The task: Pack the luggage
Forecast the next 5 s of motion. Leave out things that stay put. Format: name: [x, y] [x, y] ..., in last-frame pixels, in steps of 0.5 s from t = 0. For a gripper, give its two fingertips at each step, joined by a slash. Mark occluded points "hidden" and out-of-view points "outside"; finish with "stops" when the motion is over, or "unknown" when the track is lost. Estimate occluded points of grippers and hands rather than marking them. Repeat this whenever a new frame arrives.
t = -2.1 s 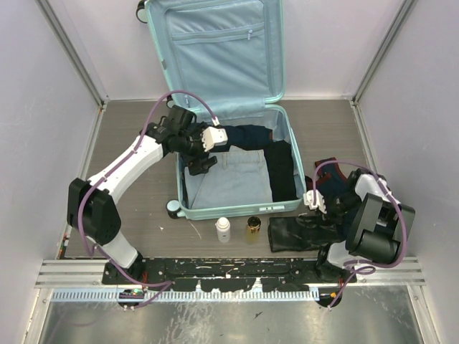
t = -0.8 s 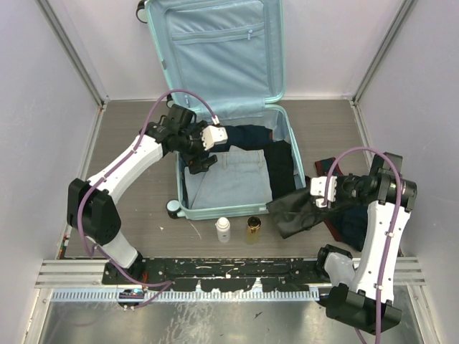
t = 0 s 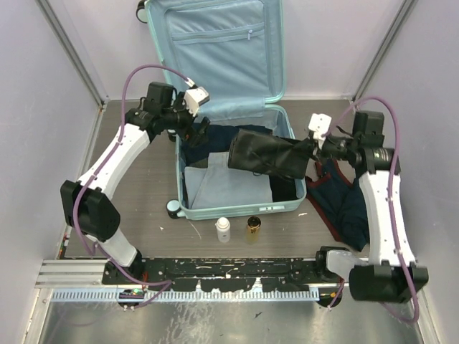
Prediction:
black leather pouch: [270, 154] [262, 141] [255, 128] stops
gold-capped bottle: [253, 229] [253, 229] [253, 229] [253, 229] [253, 229] [253, 229] [253, 229] [253, 229] [253, 229] [255, 213] [272, 185]
robot's left gripper: [193, 121]/[209, 139] [191, 124]/[207, 139] [183, 131]/[200, 144] [183, 133]/[199, 147] [182, 149]/[194, 169] [196, 174]/[202, 199] [196, 170]/[203, 194] [196, 166]/[204, 190] [195, 166]/[202, 191] [194, 167]/[200, 192] [197, 160]/[206, 183]
robot's right gripper: [293, 147]/[293, 146] [274, 121]/[274, 121] [266, 116]/[266, 116] [265, 125]/[266, 104] [270, 127]/[276, 100] [272, 199]/[279, 169] [270, 229]/[270, 201] [261, 244]/[256, 218] [249, 241]/[245, 222] [249, 227]/[248, 213] [254, 182]/[260, 171]

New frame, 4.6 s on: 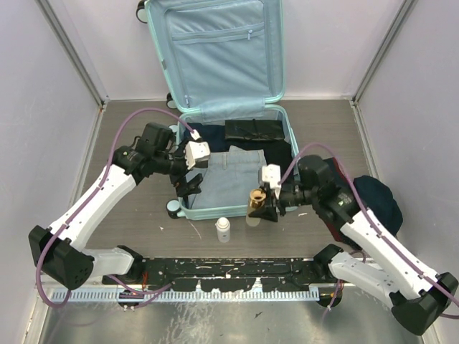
gold-capped bottle: [255, 207] [278, 177] [285, 173] [276, 177] stops
white spray bottle: [223, 229] [223, 229] [223, 229] [223, 229] [223, 229] [223, 229] [232, 223] [261, 190] [280, 179] stops
robot's left gripper: [195, 165]/[202, 190] [197, 159]/[207, 181] [197, 168]/[206, 189] [196, 183]/[202, 208] [210, 207]/[212, 233] [225, 217]/[224, 238] [229, 216]/[230, 227] [266, 170]/[269, 178] [283, 166]/[288, 171] [283, 155]/[293, 164] [247, 112]/[263, 124]
robot's right gripper: [249, 214]/[249, 199] [268, 173]/[276, 165] [277, 169]/[286, 166] [275, 166]/[293, 160] [283, 161]/[304, 152] [289, 166]/[310, 158] [287, 166]/[307, 159] [295, 160]/[316, 155] [301, 158]/[324, 153] [303, 157]/[326, 153] [301, 145]/[323, 140]

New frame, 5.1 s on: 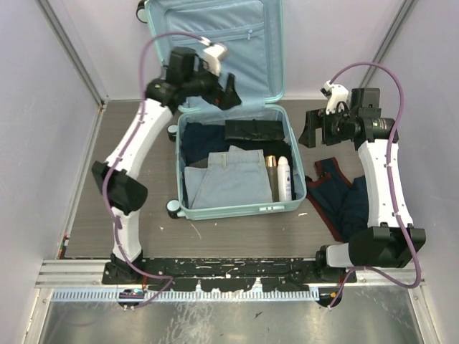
mint hard-shell suitcase: [229, 107] [229, 107] [229, 107] [229, 107] [230, 115] [235, 136] [237, 151] [237, 153] [234, 155] [216, 163] [223, 158]
robot's left gripper: [225, 91]/[243, 102] [168, 63]/[191, 65] [154, 52]/[167, 50] [163, 52]/[164, 52] [161, 75]/[161, 75] [164, 133]/[166, 135] [167, 196]/[168, 200] [159, 211]/[160, 216] [141, 158]/[152, 163] [151, 149]/[162, 147] [181, 130]/[185, 130]
robot's right gripper: [300, 141]/[321, 136] [296, 129]/[317, 126] [295, 128]/[316, 125] [296, 124]/[316, 120] [301, 123]/[320, 121] [301, 142]/[317, 140] [313, 168]/[329, 165] [314, 177]/[328, 173] [300, 184]/[312, 178] [277, 201]/[286, 190] [278, 204]/[285, 190]

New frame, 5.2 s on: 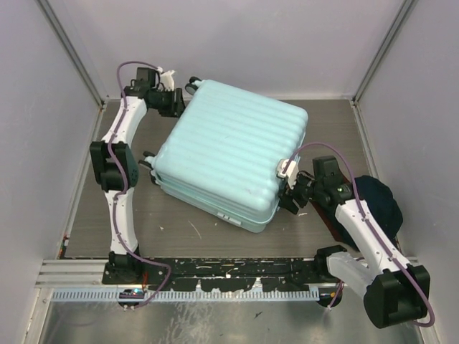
mint hard-shell suitcase: [229, 153] [221, 153] [209, 150] [207, 150] [207, 150] [206, 152] [217, 160] [222, 162] [224, 160] [224, 154] [212, 146]
robot's left gripper: [180, 116]/[188, 116] [96, 121]/[115, 112] [99, 181]/[116, 166] [109, 190]/[124, 176] [112, 196]/[124, 181] [124, 183]/[134, 170] [139, 148]/[150, 142] [143, 140]/[155, 135] [152, 166]/[164, 161] [173, 122]/[184, 120] [100, 102]/[123, 97]
robot's right gripper: [278, 204]/[285, 189] [265, 210]/[272, 193] [241, 204]/[247, 182] [284, 132]/[298, 122] [290, 105]/[302, 107] [262, 126]/[272, 127] [278, 160]/[288, 156] [293, 181]/[301, 177] [292, 201]/[296, 194] [275, 208]/[278, 202] [246, 211]/[251, 200]

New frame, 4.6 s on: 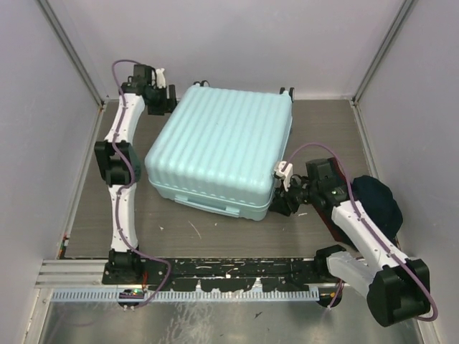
mint hard-shell suitcase: [223, 150] [207, 145] [192, 134] [192, 134] [192, 134] [192, 134] [190, 146] [195, 158] [208, 156] stops
robot's left gripper: [165, 113]/[179, 112] [102, 101]/[127, 99] [132, 115]/[153, 119] [144, 119]/[164, 127] [132, 125]/[155, 128] [91, 135]/[114, 125] [100, 146]/[114, 132] [121, 144]/[135, 134] [137, 140]/[151, 132] stops
robot's right gripper: [268, 208]/[272, 201] [235, 213]/[240, 201] [199, 192]/[204, 176] [266, 151]/[279, 142] [271, 105]/[283, 111] [260, 105]/[265, 112] [258, 132]/[263, 138] [264, 168]/[270, 166] [287, 129]/[299, 110] [268, 122]/[276, 102] [264, 115]/[267, 103]

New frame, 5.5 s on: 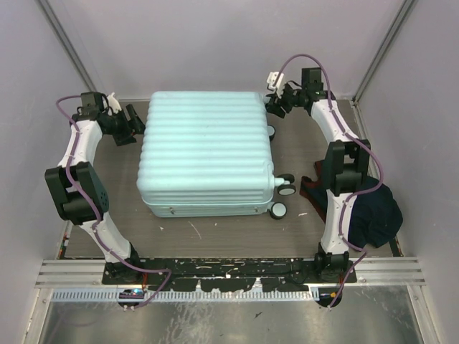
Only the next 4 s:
mint hard-shell suitcase: [209, 156] [211, 151] [211, 153] [211, 153] [211, 153] [211, 153] [213, 149] stops
robot's left gripper: [138, 140]/[152, 132] [141, 139]/[154, 130] [141, 141]/[155, 132] [131, 151]/[144, 140] [137, 163]/[147, 153] [144, 159]/[150, 153] [152, 152]/[155, 149] [148, 149]/[155, 143] [137, 159]/[146, 151]
robot's right gripper: [266, 109]/[270, 96] [267, 92]/[273, 78] [270, 108]/[279, 92] [295, 127]/[309, 124] [280, 159]/[286, 164] [270, 135]/[273, 138] [266, 116]/[266, 117] [280, 111]/[283, 113] [277, 135]/[280, 140]

